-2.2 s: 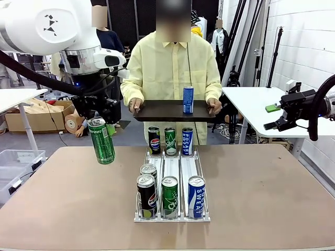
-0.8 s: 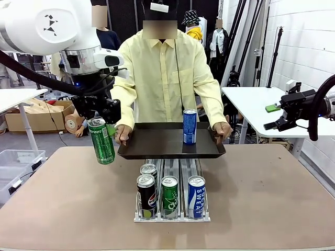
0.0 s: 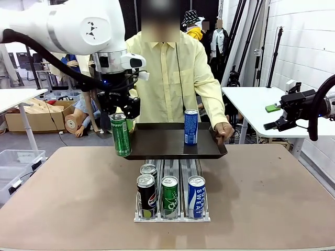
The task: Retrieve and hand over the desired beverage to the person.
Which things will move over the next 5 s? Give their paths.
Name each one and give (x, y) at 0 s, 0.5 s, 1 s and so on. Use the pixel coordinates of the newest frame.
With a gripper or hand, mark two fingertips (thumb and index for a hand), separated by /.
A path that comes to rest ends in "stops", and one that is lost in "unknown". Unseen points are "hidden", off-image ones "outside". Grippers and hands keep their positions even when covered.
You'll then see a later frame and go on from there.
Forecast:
green soda can: (120, 135) (132, 128) (139, 129) (145, 130) (148, 130) (150, 131) (150, 130) (150, 130) (150, 130) (151, 129) (151, 125)
robot's left gripper: (129, 129)/(116, 125) (140, 121)/(127, 118) (149, 121)/(138, 119) (153, 124)/(141, 122) (156, 125)/(144, 123) (156, 125)/(145, 123) (159, 122)/(142, 119) (161, 113)/(142, 110) (160, 108)/(141, 105) stops

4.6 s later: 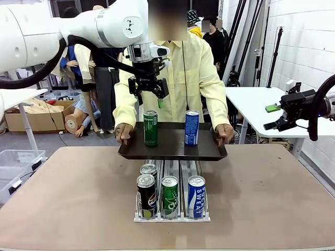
green soda can: (151, 129) (151, 124) (152, 120) (163, 103) (185, 88) (215, 85) (236, 87) (256, 89) (271, 94) (275, 97) (276, 98)
blue drink can: (192, 128) (192, 124) (192, 121) (198, 103) (212, 87) (228, 82) (239, 83) (250, 85) (262, 89) (265, 93) (266, 94)
dark brown serving tray: (173, 141) (173, 137) (173, 132) (183, 115) (201, 98) (222, 93) (237, 94) (252, 95) (264, 99) (266, 102) (266, 104)
hand on the left: (124, 138)/(120, 143) (125, 134)/(122, 139) (126, 129)/(123, 134) (140, 112)/(137, 117) (166, 96)/(167, 103) (206, 95)/(204, 100) (235, 97)/(233, 101) (262, 99)/(260, 103) (277, 102)/(275, 106) (280, 105)/(277, 110) (280, 107)/(277, 111)
hand on the right: (222, 135)/(225, 141) (222, 131)/(224, 137) (221, 127)/(223, 133) (223, 109)/(225, 115) (229, 90)/(232, 95) (237, 83)/(240, 87) (241, 84)/(245, 87) (245, 85)/(248, 88) (253, 89)/(256, 92) (253, 93)/(256, 95) (250, 93)/(254, 95)
robot's left gripper: (160, 108)/(141, 105) (160, 108)/(141, 105) (163, 103)/(143, 102) (151, 73)/(132, 81) (106, 74)/(94, 91) (73, 87)/(72, 107) (75, 100)/(74, 119) (74, 105)/(73, 123) stops

